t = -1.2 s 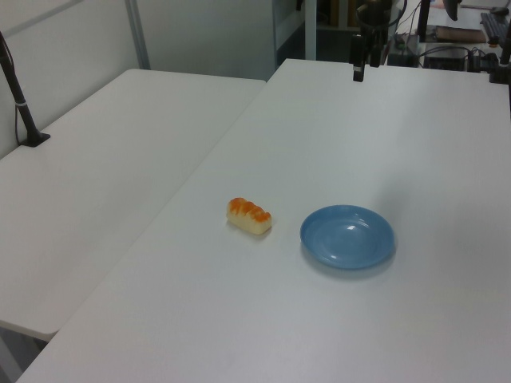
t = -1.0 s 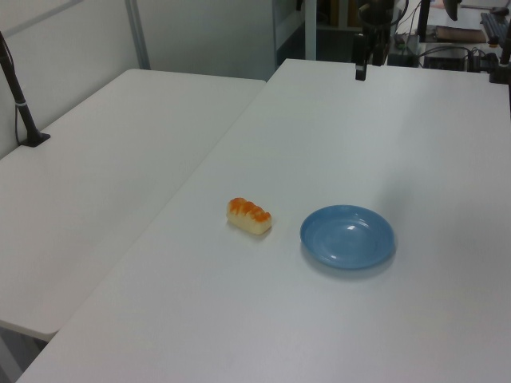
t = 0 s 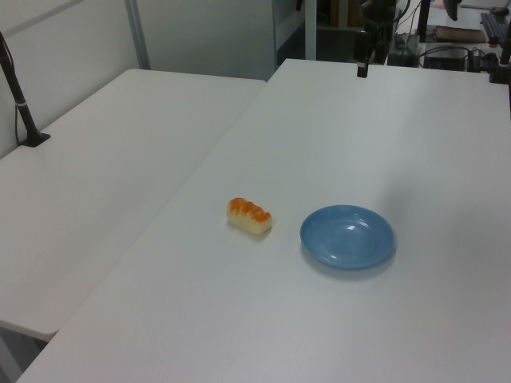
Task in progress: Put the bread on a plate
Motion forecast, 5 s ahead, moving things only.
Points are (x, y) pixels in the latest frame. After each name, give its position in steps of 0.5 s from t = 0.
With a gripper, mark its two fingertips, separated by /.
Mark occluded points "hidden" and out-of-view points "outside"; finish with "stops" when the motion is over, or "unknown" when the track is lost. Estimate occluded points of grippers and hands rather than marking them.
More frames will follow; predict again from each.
bread roll: (249, 216) (249, 216) (249, 216) (249, 216) (249, 216) (249, 216) (249, 217) (247, 192) (289, 196) (343, 218) (348, 235)
gripper: (379, 63)/(363, 77) (377, 64)/(361, 77) (366, 63)/(351, 75) (341, 74)/(324, 83) (296, 123)/(273, 131) (275, 180)/(252, 191) (265, 207)/(244, 220) (249, 201)/(245, 203) (307, 166)/(305, 168) (351, 213)/(349, 217) (355, 207)/(347, 226)

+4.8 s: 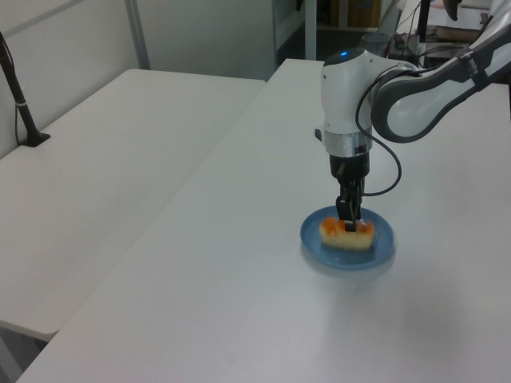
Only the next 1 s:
gripper: (355, 220)/(350, 231) (352, 158)/(340, 178) (363, 91)/(349, 108)

